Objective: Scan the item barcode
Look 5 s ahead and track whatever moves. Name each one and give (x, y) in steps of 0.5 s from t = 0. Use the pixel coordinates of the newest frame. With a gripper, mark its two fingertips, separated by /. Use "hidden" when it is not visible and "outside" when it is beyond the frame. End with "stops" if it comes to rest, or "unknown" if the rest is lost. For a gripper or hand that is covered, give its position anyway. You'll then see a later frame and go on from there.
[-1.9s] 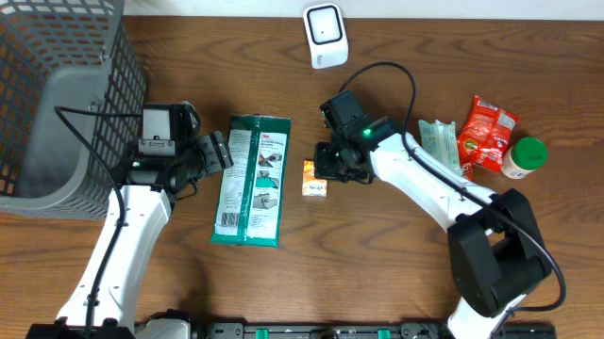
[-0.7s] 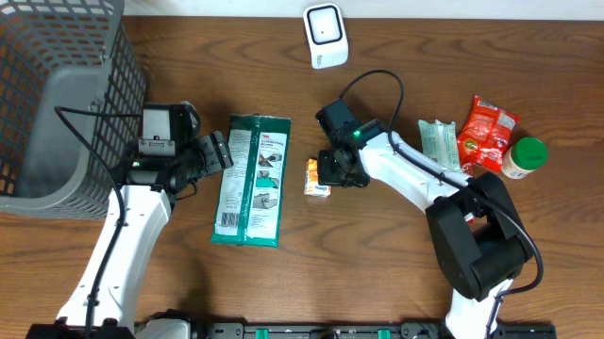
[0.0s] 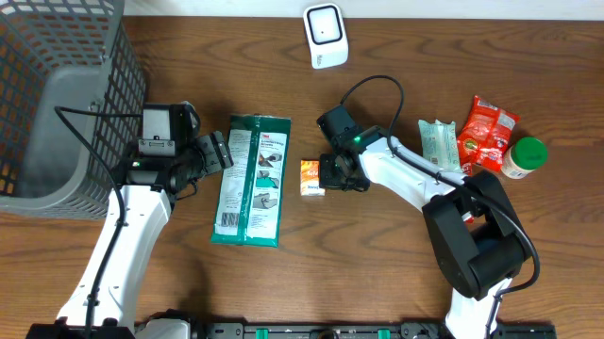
robot's right gripper: (332, 182)/(332, 182) (332, 172)/(332, 172) (321, 171)/(321, 171) (324, 171)/(324, 171) (318, 172)/(318, 172) (325, 178)/(325, 178) (330, 184)/(330, 184) (334, 182)/(339, 182) (336, 156)/(374, 160) (306, 169)/(337, 169) (307, 169)/(341, 168)

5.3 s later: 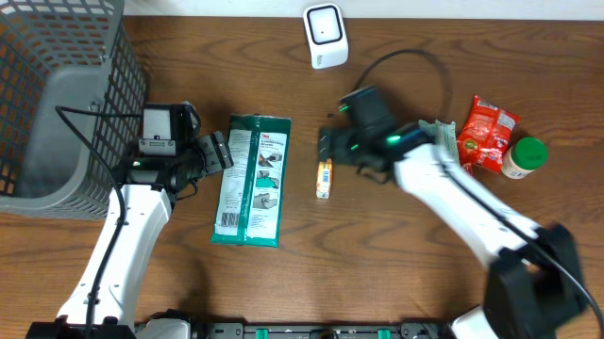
small orange box: (324, 178) (324, 178) (324, 178) (324, 178) (324, 178) (327, 177) (337, 168) (352, 173) (372, 177) (376, 177) hidden
robot's right gripper: (322, 142)/(364, 148) (375, 125)/(415, 143) (333, 140)/(374, 149) (305, 172)/(342, 172) (316, 175)/(332, 175) (324, 176)/(327, 176) (340, 163)/(342, 163) (349, 164)/(356, 164) (370, 172)/(388, 173) (365, 165)/(386, 165) (349, 176)/(366, 173)

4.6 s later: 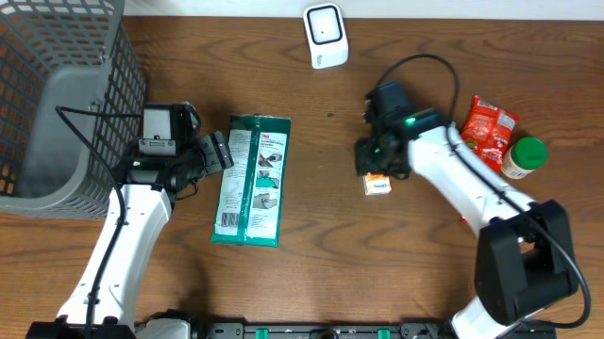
small orange box: (376, 177) hidden (376, 177) (376, 177) (375, 177) (375, 177) hidden (349, 48) (304, 72) (275, 89) (261, 98)
robot's right gripper: (357, 166)/(378, 165) (350, 177)/(367, 174) (360, 182)/(372, 179) (361, 180)/(370, 178) (365, 181)/(370, 179) (367, 183)/(367, 183) (358, 157)/(358, 157) (349, 53)/(349, 53) outside (320, 29)/(322, 31) (254, 84)/(274, 83)

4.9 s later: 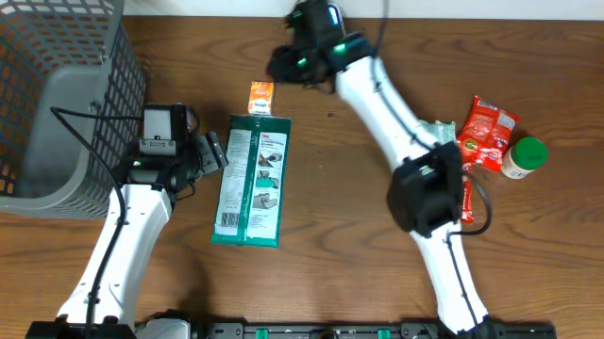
small orange box: (261, 98) (261, 98) (261, 98) (265, 96) (282, 82) (306, 48) (313, 11) (315, 16) (320, 23) (327, 23) (348, 32)
robot's right gripper: (270, 70)/(288, 72) (252, 95)/(274, 94) (259, 96)/(274, 97) (265, 96)/(269, 96) (285, 79)/(285, 79) (324, 58)/(324, 58) (326, 11)/(326, 11) (312, 21)/(312, 21) (320, 24)/(320, 24) (329, 30)/(329, 30) (338, 27)/(338, 27)

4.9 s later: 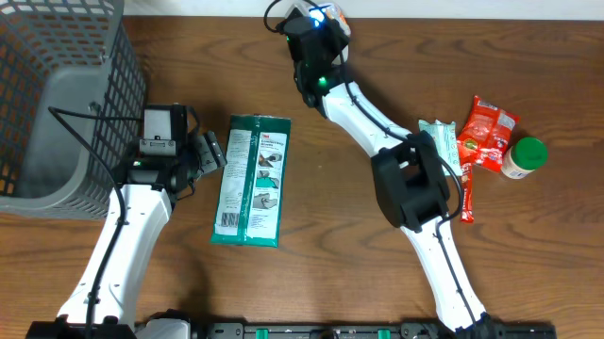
small orange box: (335, 21) (399, 76) (463, 132) (471, 157) stops
green and white 3M packet: (251, 180) (251, 180) (251, 180) (252, 180) (255, 180) (259, 181) (270, 181) (278, 182) (277, 182) (287, 183) (313, 166)
robot's left gripper: (180, 162)/(215, 148) (180, 162)/(215, 148) (180, 162)/(215, 148) (180, 162)/(215, 148) (202, 168)/(210, 164) (218, 187)/(226, 183) (239, 190)/(249, 186) (256, 190)/(268, 188) (256, 190)/(269, 187) (254, 188)/(273, 185) (212, 152)/(244, 148)
robot's right gripper: (336, 24)/(336, 24) (396, 43)/(396, 43) (475, 122)/(475, 122) (463, 140)/(492, 145) (398, 122)/(427, 129) (329, 162)/(356, 166) (287, 181)/(310, 186) (275, 189)/(290, 191) (277, 190)/(288, 190) (288, 195)/(288, 195) (323, 186)/(323, 186)

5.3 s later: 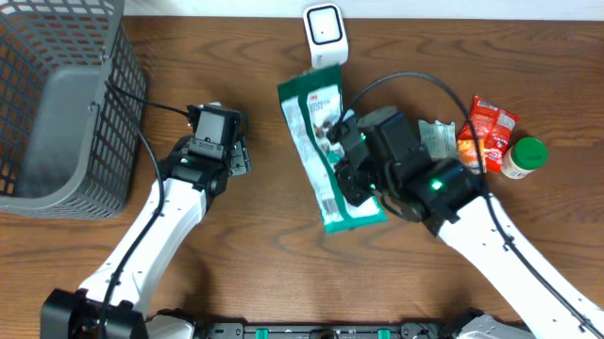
green and white 3M packet: (331, 149) (327, 92) (298, 37) (277, 23) (283, 17) (284, 18) (315, 27) (392, 88) (421, 132) (415, 138) (415, 138)
robot's right gripper: (338, 167)/(338, 167) (348, 111)/(348, 111) (326, 65)/(326, 65) (292, 17)/(292, 17) (298, 24)/(298, 24) (295, 29)/(295, 29) (315, 13)/(315, 13) (397, 105)/(397, 105) (408, 138)/(452, 135) stops

